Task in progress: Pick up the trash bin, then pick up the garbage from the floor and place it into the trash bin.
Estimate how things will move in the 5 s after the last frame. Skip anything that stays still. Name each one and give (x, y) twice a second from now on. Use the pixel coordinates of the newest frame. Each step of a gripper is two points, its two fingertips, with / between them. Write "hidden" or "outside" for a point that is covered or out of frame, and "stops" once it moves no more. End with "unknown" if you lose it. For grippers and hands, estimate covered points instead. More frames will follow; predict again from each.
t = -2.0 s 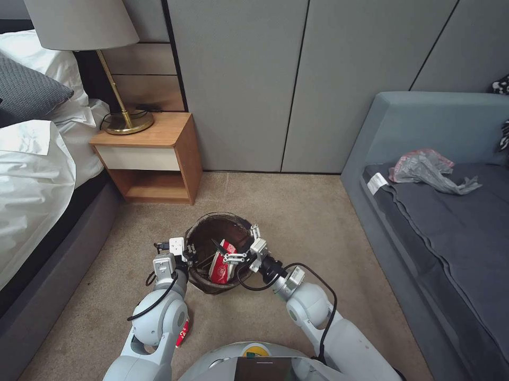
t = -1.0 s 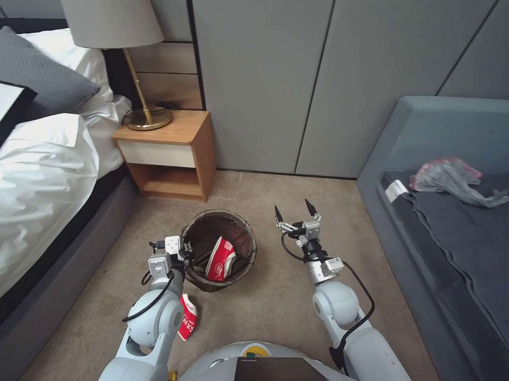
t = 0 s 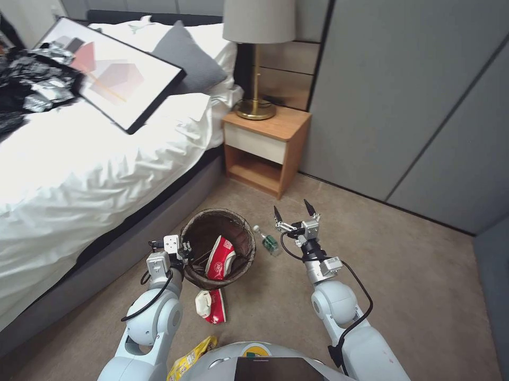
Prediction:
round trash bin with dark liner: (218, 249) (219, 248) (220, 248) (224, 251) (223, 252) (222, 253) (221, 253) (220, 252) (221, 252) (222, 254) (229, 259)
crushed red and white paper bowl: (220, 257) (221, 256) (223, 256) (226, 260) (225, 260) (223, 261) (223, 261) (222, 260) (223, 260) (224, 261) (232, 266)
clear plastic bottle with green label: (267, 241) hidden hidden (320, 255) (320, 255) (320, 255) (320, 254) (320, 254) (319, 250) (303, 237) (237, 219)
crushed red and white paper bowl: (212, 306) (233, 299) (247, 296) (247, 296) (247, 296) (247, 296) (247, 296) (247, 296) (247, 296) (248, 296) (252, 298)
yellow snack wrapper: (191, 359) (212, 345) (224, 340) stops
robot's left gripper: (187, 235)/(188, 235) (187, 233)/(188, 233) (189, 233)/(191, 233) (193, 235)/(194, 235) (193, 236)/(194, 236) (192, 237)/(193, 237) (191, 238)/(192, 238) (191, 237)/(192, 236) (190, 236)/(192, 235) (192, 237)/(194, 237) (198, 240)/(199, 240)
robot's right gripper: (302, 199)/(274, 206) (301, 199)/(273, 206) (307, 199)/(279, 205) (327, 201)/(298, 206) (327, 217)/(304, 221) (323, 233)/(303, 238) (327, 242)/(307, 247) (323, 248)/(311, 251) (321, 251)/(314, 253) (303, 209)/(296, 211) (258, 172)/(249, 177)

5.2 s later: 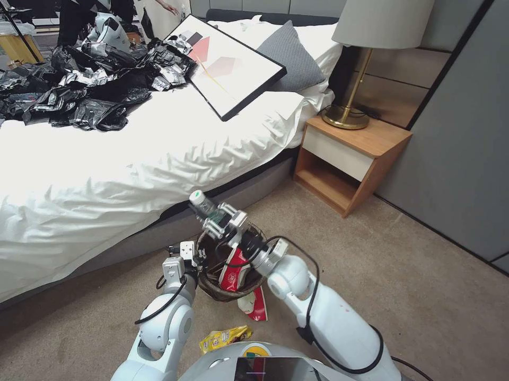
round trash bin with dark liner: (231, 261) (232, 257) (230, 256) (228, 254) (225, 252) (223, 250) stops
crushed red and white paper bowl: (235, 268) (235, 266) (232, 264) (229, 262) (225, 260) (223, 258) stops
clear plastic bottle with green label: (211, 212) (215, 235) (223, 253) (223, 246) (220, 242) (218, 240) stops
crushed red and white paper bowl: (253, 299) (253, 299) (253, 299) (253, 299) (253, 299) (253, 299) (259, 300) (278, 304) (292, 308) (296, 310) (297, 310)
yellow snack wrapper: (224, 340) (224, 340) (224, 340) (224, 340) (224, 340) (224, 340) (230, 338) (245, 336) (257, 334) (261, 334) (262, 334)
robot's left gripper: (201, 242)/(202, 242) (203, 242)/(204, 242) (200, 239)/(201, 239) (198, 238)/(200, 238) (194, 236)/(196, 235) stops
robot's right gripper: (237, 175)/(229, 182) (196, 213)/(188, 222) (213, 216)/(195, 236) (219, 203)/(194, 230) (296, 172)/(264, 182) (320, 188)/(288, 193) (328, 207)/(298, 210) (326, 205)/(296, 208) (319, 224)/(291, 228) (328, 283)/(300, 286) (320, 299)/(293, 303)

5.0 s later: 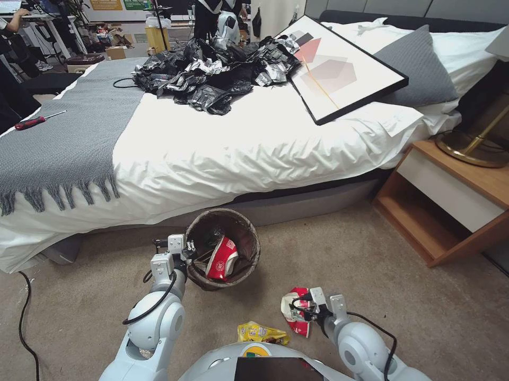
crushed red and white paper bowl: (222, 257) (222, 257) (220, 258) (220, 257) (220, 258) (225, 263) (229, 265) (227, 263) (227, 262) stops
crushed red and white paper bowl: (297, 310) (297, 310) (297, 310) (300, 306) (299, 277) (281, 181) (225, 219) (229, 236) (222, 263) (220, 262) (217, 260)
robot's right gripper: (320, 299)/(293, 303) (313, 301)/(287, 306) (304, 305)/(289, 308) (296, 303)/(295, 304) (298, 294)/(298, 294) (277, 184)/(277, 184) (221, 228)/(221, 228) (225, 242)/(225, 242) (234, 231)/(222, 246) (252, 208)/(226, 231) (304, 206)/(272, 214)

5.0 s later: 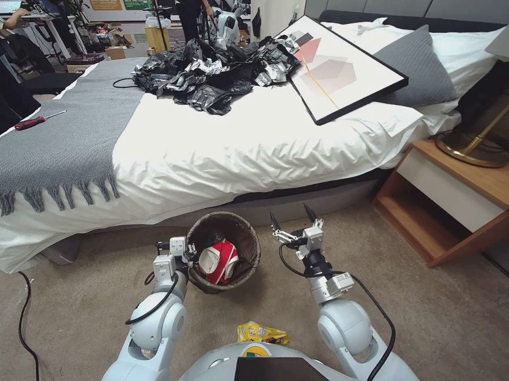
round trash bin with dark liner: (224, 253) (222, 252) (220, 252) (218, 248) (213, 245) (215, 247) (216, 249) stops
crushed red and white paper bowl: (223, 261) (221, 261) (220, 260) (219, 257) (215, 255) (216, 256) (217, 257) stops
clear plastic bottle with green label: (218, 244) (216, 244) (216, 243) (214, 240) (210, 237) (211, 238) (212, 240) stops
crushed red and white paper bowl: (217, 260) (216, 260) (215, 260) (213, 256) (209, 254) (209, 255) (211, 257) stops
yellow snack wrapper: (262, 334) (262, 333) (259, 295) (259, 283) (259, 283) (259, 283) (259, 283) (259, 283) (259, 282) (259, 281) (262, 270)
robot's left gripper: (192, 237)/(194, 237) (191, 236)/(192, 236) (190, 236)/(192, 235) (187, 233)/(188, 233) (182, 230)/(183, 229) (183, 231)/(184, 231) (185, 232)/(187, 232) stops
robot's right gripper: (304, 206)/(272, 214) (299, 217)/(269, 222) (300, 215)/(270, 221) (301, 213)/(273, 223) (285, 229)/(270, 248) (278, 252)/(272, 277) (272, 273)/(271, 302) (269, 273)/(267, 300) (264, 277)/(263, 292) (266, 282)/(266, 283) (265, 273)/(264, 273)

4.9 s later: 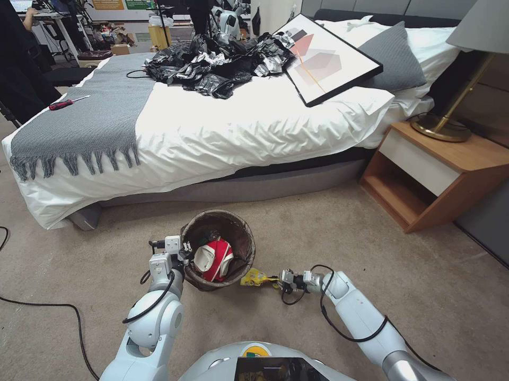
yellow snack wrapper: (261, 279) (268, 225) (267, 180) (222, 219) (218, 229) (224, 229) (228, 249) (227, 250) (226, 249) stops
robot's right gripper: (266, 279)/(266, 279) (276, 222)/(276, 222) (274, 176)/(274, 176) (228, 231)/(228, 231) (226, 237)/(226, 237) (231, 231)/(224, 241) (237, 226)/(221, 251) (273, 189)/(245, 209) (323, 213)/(292, 215) (318, 211)/(288, 214) (317, 210)/(287, 213)

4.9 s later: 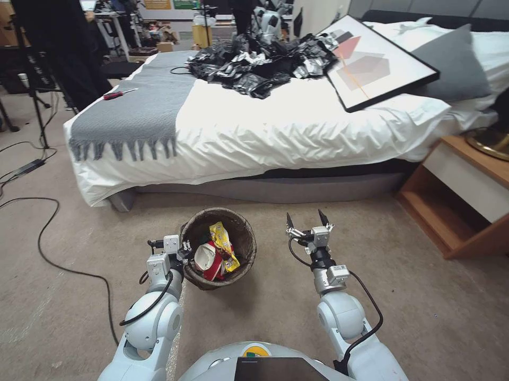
round trash bin with dark liner: (218, 248) (216, 247) (214, 245) (213, 242) (208, 239) (205, 241) (201, 250) (195, 262) stops
crushed red and white paper bowl: (218, 259) (216, 257) (214, 256) (213, 254) (209, 252) (207, 254) (203, 260) (199, 269) (205, 271) stops
clear plastic bottle with green label: (211, 240) (208, 239) (206, 237) (203, 235) (198, 233) (196, 235) (192, 243) (188, 256) hidden hidden hidden
crushed red and white paper bowl: (209, 258) (207, 256) (206, 254) (205, 252) (201, 250) (198, 253) (194, 261) (191, 272) (197, 274) stops
yellow snack wrapper: (224, 246) (223, 244) (222, 242) (220, 239) (215, 236) (213, 238) (208, 245) (203, 256) (206, 254) stops
robot's left gripper: (188, 234)/(189, 234) (187, 234)/(188, 233) (185, 232)/(187, 232) (182, 228)/(184, 228) (175, 225)/(176, 225) (173, 227)/(174, 227) (172, 229)/(174, 229) (164, 251)/(165, 251) (166, 263)/(169, 262) (157, 257)/(177, 249) (143, 229)/(175, 220)

